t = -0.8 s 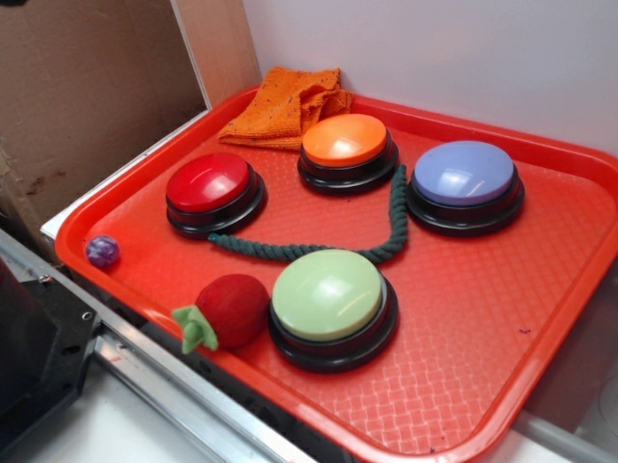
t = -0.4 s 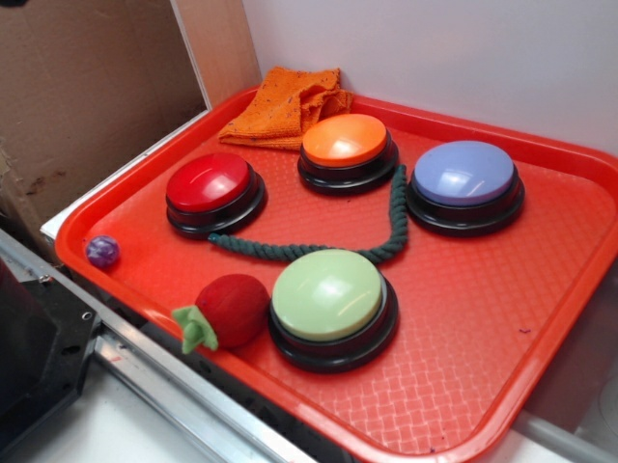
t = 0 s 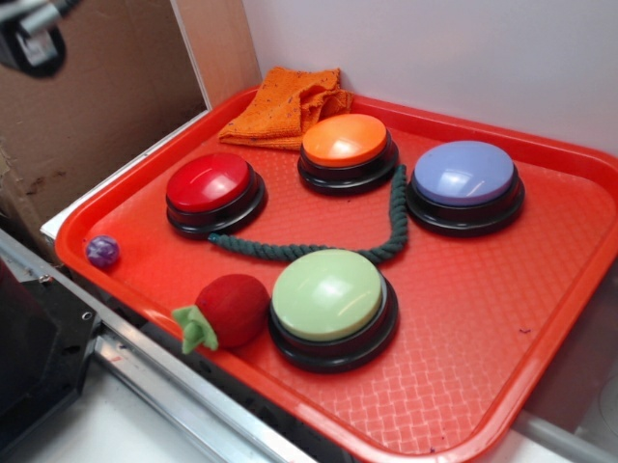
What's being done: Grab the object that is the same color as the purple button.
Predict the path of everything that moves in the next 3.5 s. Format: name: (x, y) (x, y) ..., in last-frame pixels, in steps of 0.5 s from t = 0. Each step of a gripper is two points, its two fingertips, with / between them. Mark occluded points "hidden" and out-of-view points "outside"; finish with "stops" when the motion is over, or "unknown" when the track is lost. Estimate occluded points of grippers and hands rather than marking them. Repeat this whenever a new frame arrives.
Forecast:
purple marbled ball: (102, 252) (102, 252) (102, 252) (102, 252) (102, 252) (100, 247) (93, 226) (103, 149)
robot's right gripper: (2, 46)/(53, 63) (48, 133)/(93, 152) (62, 187)/(99, 203) (74, 217)/(115, 239) (90, 237)/(131, 259) (98, 243)/(126, 257) (99, 218)/(131, 230) (105, 132)/(143, 145)

